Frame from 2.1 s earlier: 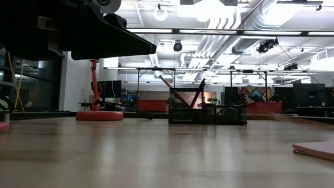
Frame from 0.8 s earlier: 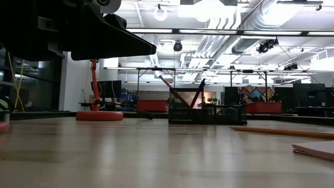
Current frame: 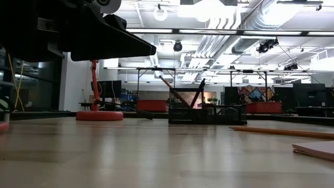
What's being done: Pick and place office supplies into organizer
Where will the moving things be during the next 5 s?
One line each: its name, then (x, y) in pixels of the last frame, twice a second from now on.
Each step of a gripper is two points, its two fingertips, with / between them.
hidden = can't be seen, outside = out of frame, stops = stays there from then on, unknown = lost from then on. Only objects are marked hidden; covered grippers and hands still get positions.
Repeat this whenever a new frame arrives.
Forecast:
orange pencil: (286, 133) (286, 133) (289, 132) (288, 125) (288, 100) (282, 68) (271, 56) (249, 49) (233, 35) (230, 30) (206, 29)
robot's left gripper: (157, 36)/(153, 35) (157, 36)/(152, 35) (157, 36)/(153, 35) (157, 36)/(153, 35) (166, 34)/(154, 34) (190, 47)/(185, 49) (191, 44)/(187, 47) (191, 44)/(186, 46) (185, 54)/(177, 58) (179, 59)/(178, 60) (175, 71)/(174, 71)
robot's right gripper: outside outside outside outside outside outside outside (322, 15)/(322, 15) outside (287, 6)/(287, 6) outside

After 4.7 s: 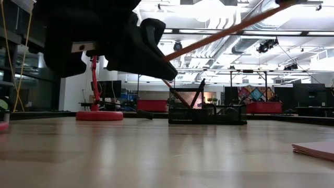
orange pencil: (230, 31) (190, 27) (168, 1) stops
robot's left gripper: (177, 62)/(177, 63) (182, 46)/(182, 46) outside (184, 2)/(184, 2) (184, 2)/(183, 2) outside outside (183, 2)/(183, 2) stops
robot's right gripper: outside/(281, 1) outside outside/(288, 7) outside outside outside outside outside outside outside (285, 83)/(289, 82)

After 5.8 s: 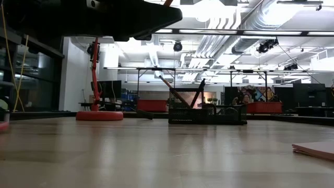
orange pencil: (169, 2) (168, 2) (169, 3) (170, 4) (173, 7) (181, 11) (189, 14) (187, 29) (185, 44) (184, 64) (184, 86)
robot's left gripper: (183, 0)/outside (183, 1)/(183, 0) (182, 5)/(182, 5) (182, 7)/(182, 6) (182, 6)/(182, 6) (179, 41)/(176, 39) (166, 52)/(153, 53) (161, 47)/(150, 49) (159, 49)/(148, 51) (159, 49)/(148, 50) (158, 53)/(146, 55)
robot's right gripper: outside outside outside outside outside outside outside outside (182, 15)/(182, 15) (182, 45)/(182, 45) (178, 69)/(178, 69)

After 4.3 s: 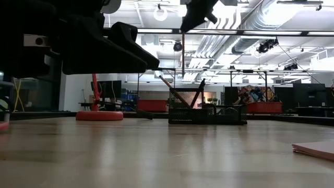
orange pencil: (183, 53) (185, 79) (184, 93) (182, 96) (180, 97) stops
robot's left gripper: (159, 49)/(148, 50) (158, 52)/(147, 54) (158, 53)/(146, 55) (156, 57)/(144, 59) (156, 58)/(144, 60) (143, 7)/outside (135, 6)/outside (140, 21)/(119, 12) (145, 50)/(136, 36) (143, 51)/(143, 35) (49, 56)/(48, 49)
robot's right gripper: (182, 34)/(182, 34) (179, 59)/(179, 59) (176, 79)/(176, 79) (176, 81)/(182, 81) (176, 54)/(182, 56) outside outside/(255, 4) (285, 31)/(269, 50) (298, 72)/(278, 79) (290, 84)/(269, 85) outside/(315, 95)

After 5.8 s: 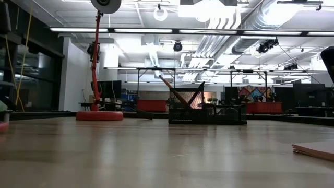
red-handled scissors: (3, 126) (17, 129) (30, 132) (41, 134) (42, 133) (42, 133) (44, 135) (45, 135) (45, 135) (47, 135) (48, 135)
robot's left gripper: outside outside (51, 112)/(46, 119) (61, 117)/(52, 125) (67, 100)/(60, 107) (54, 94)/(51, 98) (54, 107)/(54, 111) (54, 107)/(54, 111) (55, 107)/(55, 111) (59, 106)/(59, 109) (71, 92)/(70, 93)

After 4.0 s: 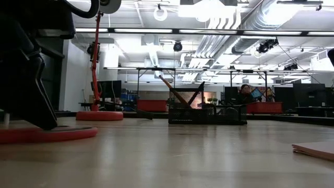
red-handled scissors: (45, 135) (47, 135) (48, 135) (49, 135) (49, 135) (56, 121) (86, 55) (107, 21) (115, 34) (154, 70) (215, 122)
robot's left gripper: (55, 107)/(55, 111) (59, 106)/(59, 109) (71, 92)/(70, 93) (84, 101)/(86, 104) (89, 121)/(90, 125) (99, 115)/(99, 116) (165, 27)/(165, 27) outside outside outside outside
robot's right gripper: outside outside outside outside outside outside/(333, 96) outside/(319, 80) outside/(304, 47) outside outside outside

